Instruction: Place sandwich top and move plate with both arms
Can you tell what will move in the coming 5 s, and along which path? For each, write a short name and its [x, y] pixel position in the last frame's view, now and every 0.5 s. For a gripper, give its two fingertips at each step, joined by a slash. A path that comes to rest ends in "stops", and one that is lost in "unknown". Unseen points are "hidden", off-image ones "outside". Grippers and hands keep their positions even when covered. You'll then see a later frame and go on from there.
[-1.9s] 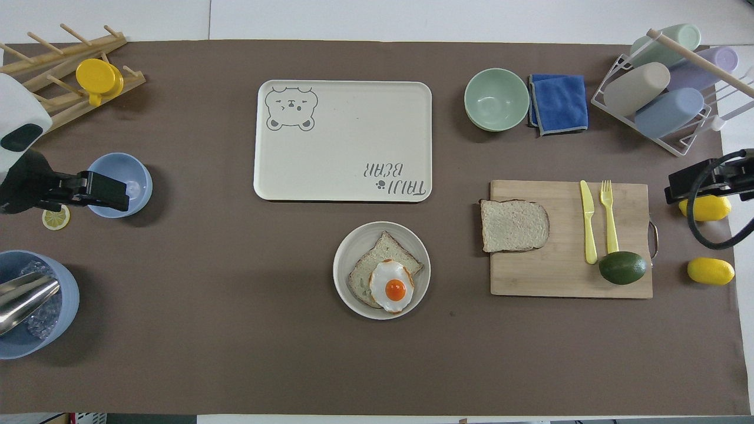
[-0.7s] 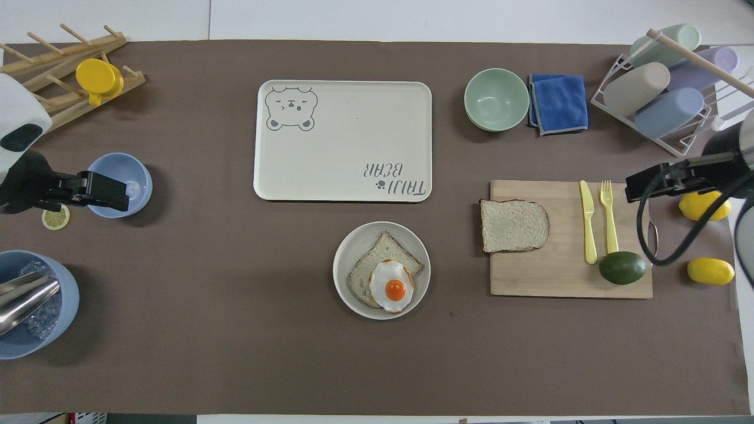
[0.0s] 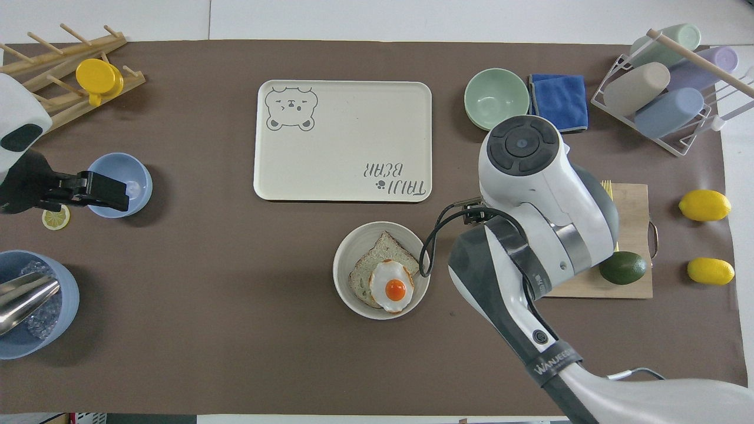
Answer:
plain bread slice: hidden [515, 225] [515, 225] [515, 225] [516, 225] [499, 229] [450, 244] [404, 259] [394, 263] [391, 268] [389, 272]
robot's right gripper: [531, 210]/[483, 218] [503, 224]/[460, 230] [509, 227]/[470, 235] [510, 230]/[473, 238] [513, 230]/[483, 238] [496, 235]/[490, 237] [445, 250]/[440, 252] [394, 271]/[390, 273] [380, 278]/[375, 280] [376, 283]/[372, 285] [382, 284]/[354, 295]

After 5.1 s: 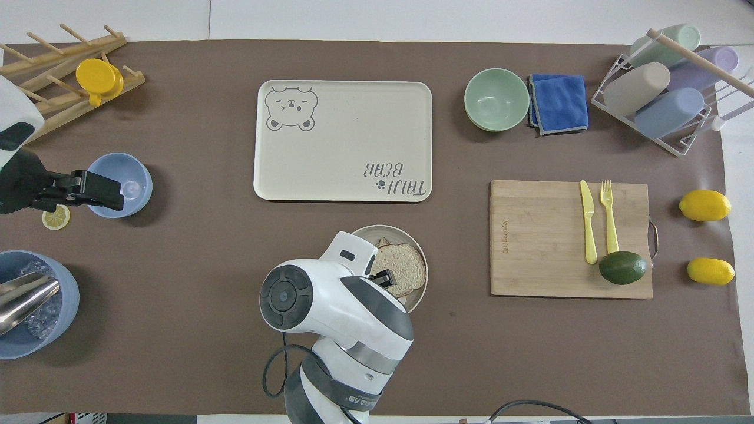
robot's left gripper: [116, 201]/[52, 204] [128, 201]/[65, 204] [211, 216]/[156, 216] [280, 239]/[234, 238] [311, 240]/[267, 240] [328, 256]/[286, 252] [336, 256]/[300, 258] [336, 261]/[304, 266] [340, 267]/[313, 271] [338, 270]/[324, 272] [337, 271]/[334, 272]
robot's right gripper: [384, 282]/[352, 294] [462, 235]/[412, 246] [597, 221]/[537, 225] [691, 225]/[625, 226] [697, 212]/[629, 215] [705, 210]/[636, 213] [708, 212]/[639, 214] [716, 209]/[650, 209] [720, 208]/[653, 208] [731, 209]/[664, 207] [730, 209]/[663, 207]

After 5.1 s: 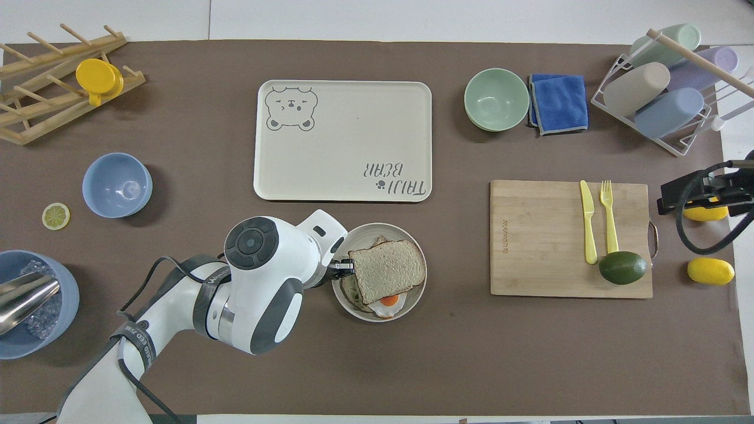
plain bread slice: [386, 270] [381, 260] [376, 240] [355, 183] [346, 129] [356, 128] stops
round white plate: [378, 272] [373, 263] [367, 244] [347, 190] [339, 139] [350, 135] stops
bread slice topped with egg: [378, 276] [373, 267] [367, 248] [346, 195] [339, 145] [350, 141] stops
fried egg: [385, 292] [380, 283] [376, 264] [359, 210] [352, 159] [360, 154] stops
robot's left gripper: [337, 272]/[334, 272] [329, 264]/[328, 264] [322, 247]/[320, 247] [298, 198]/[296, 198] [292, 149]/[290, 150] [306, 147]/[304, 148] [306, 149]/[304, 149] [305, 141]/[288, 148] [227, 120]/[184, 135] [156, 145]/[100, 157] [122, 185]/[58, 196]

